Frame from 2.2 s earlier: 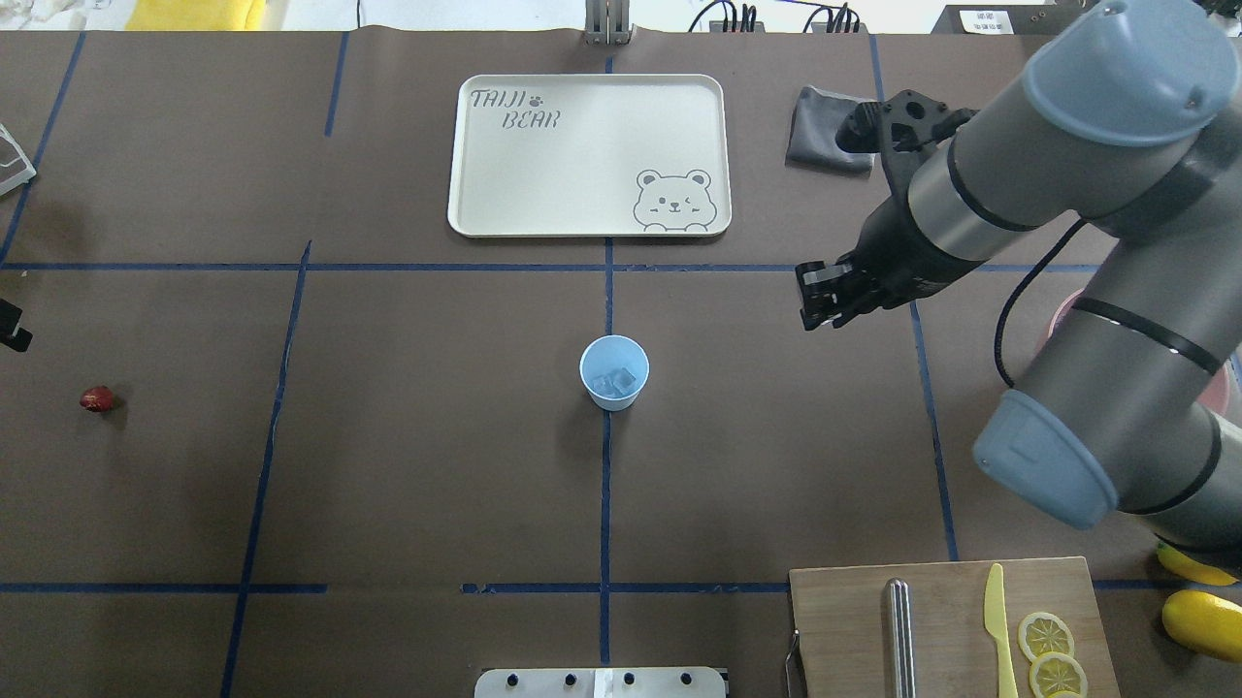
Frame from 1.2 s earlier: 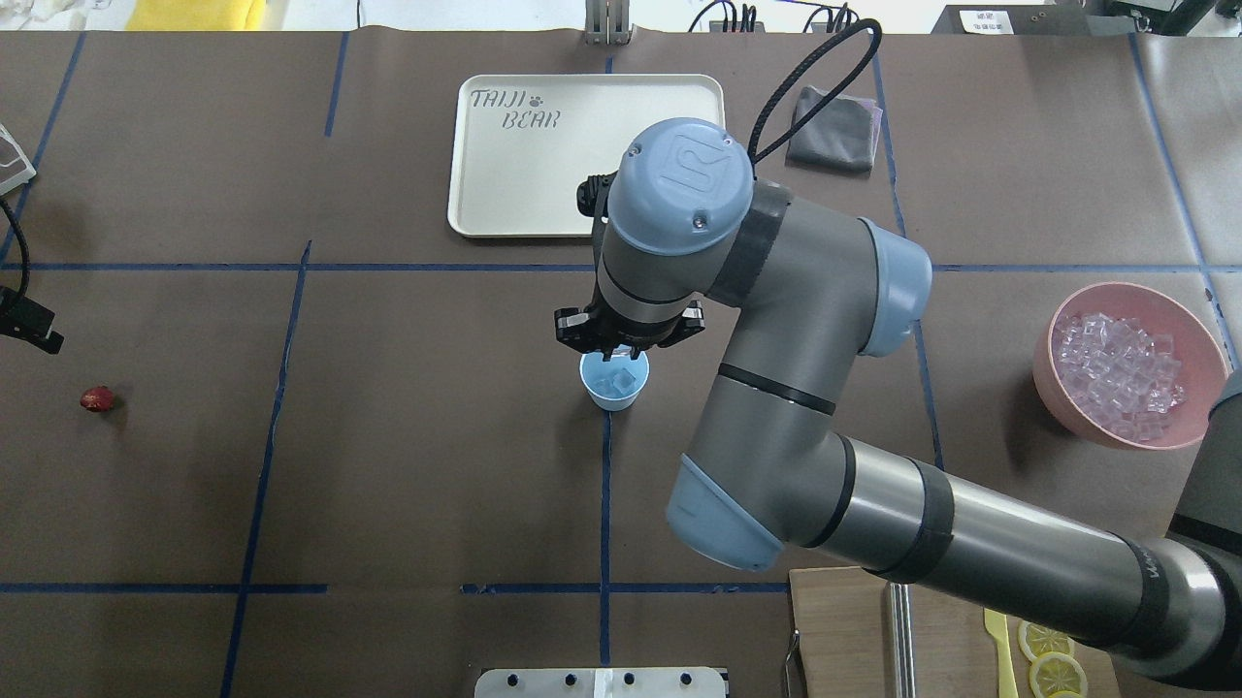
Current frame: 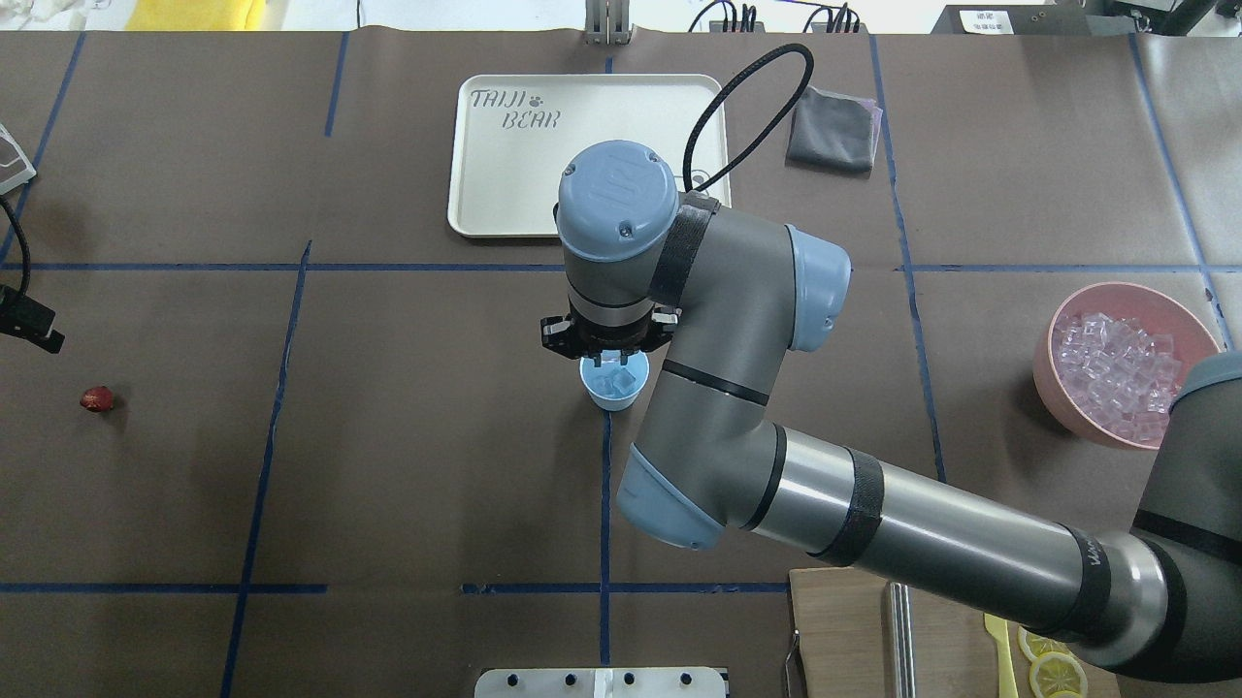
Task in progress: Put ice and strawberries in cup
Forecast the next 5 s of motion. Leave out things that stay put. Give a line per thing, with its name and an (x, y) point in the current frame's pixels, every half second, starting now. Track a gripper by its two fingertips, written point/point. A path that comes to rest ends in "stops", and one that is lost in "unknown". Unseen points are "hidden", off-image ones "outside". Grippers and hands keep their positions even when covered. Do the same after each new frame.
robot's left gripper: outside/(56, 345) outside/(55, 346) outside/(56, 345) outside/(61, 346) (36, 363)/(107, 362) (44, 372)/(114, 372) (43, 384)/(114, 385) (46, 406)/(114, 409) (50, 407)/(114, 410) (55, 405)/(119, 408) (61, 406)/(118, 409)
robot's right gripper: (600, 358)/(620, 356) (586, 358)/(631, 354) (579, 353)/(637, 348) (572, 322)/(655, 316) (583, 310)/(666, 306) (607, 304)/(690, 300) (688, 280)/(771, 274) (765, 244)/(847, 233) (793, 234)/(874, 222) stops

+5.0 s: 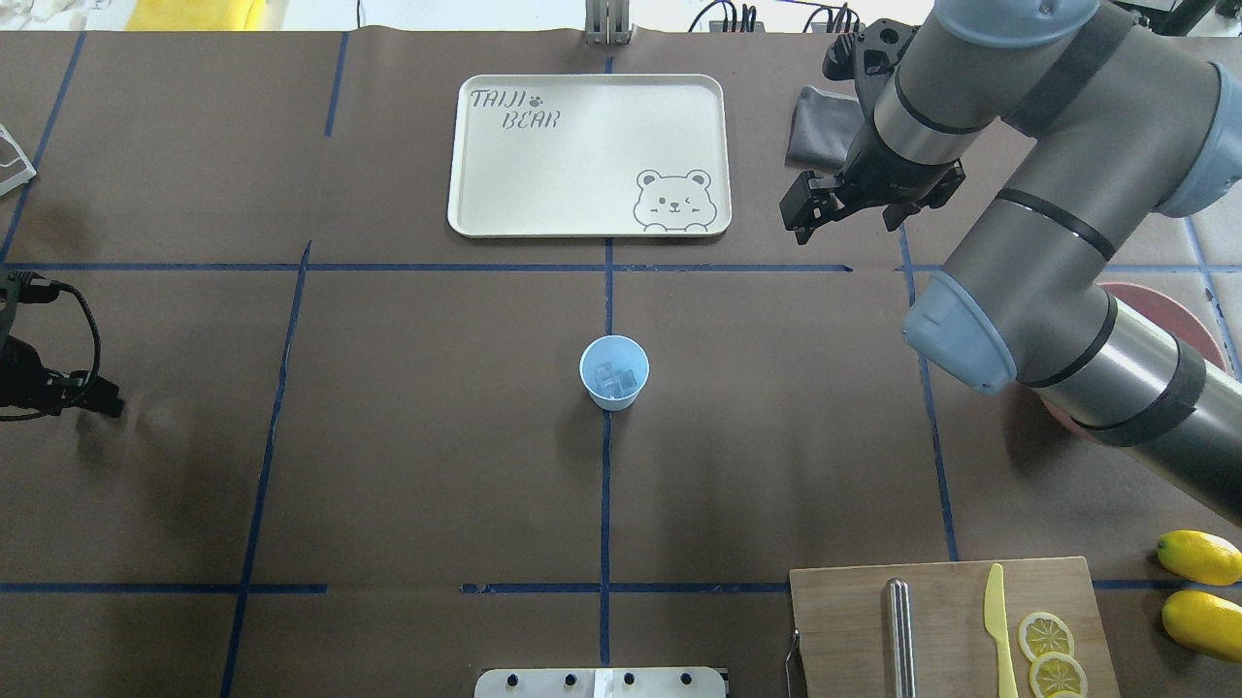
red strawberry: hidden hidden hidden (103, 397) hidden hidden (408, 326) (496, 345) hidden hidden hidden
robot's left gripper: (61, 406)/(118, 409) (70, 407)/(111, 409) (79, 404)/(105, 406) (83, 400)/(106, 401) (83, 382)/(107, 383) (184, 322)/(210, 320) (387, 328)/(412, 322) (496, 350)/(522, 344) (559, 363)/(586, 358) (592, 372)/(617, 368) (601, 377)/(626, 374)
robot's right gripper: (802, 236)/(883, 224) (803, 237)/(885, 224) (805, 238)/(886, 225) (805, 237)/(887, 225) (816, 233)/(898, 220) (929, 198)/(1009, 175) (1122, 166)/(1197, 141) outside outside outside outside

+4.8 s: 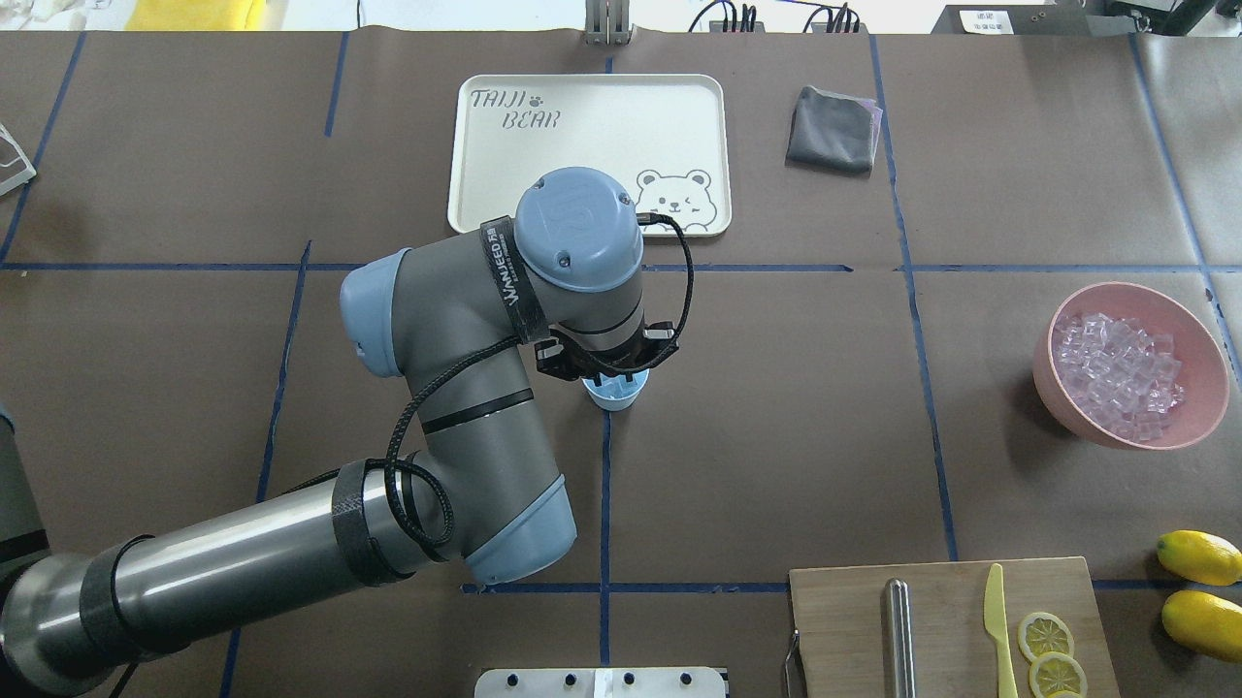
robot's left gripper: (600, 377)/(625, 373) (600, 377)/(629, 373) (577, 378)/(654, 365) (547, 348)/(626, 337) (398, 280)/(483, 281) (180, 211)/(272, 222) outside/(36, 205) outside outside outside outside

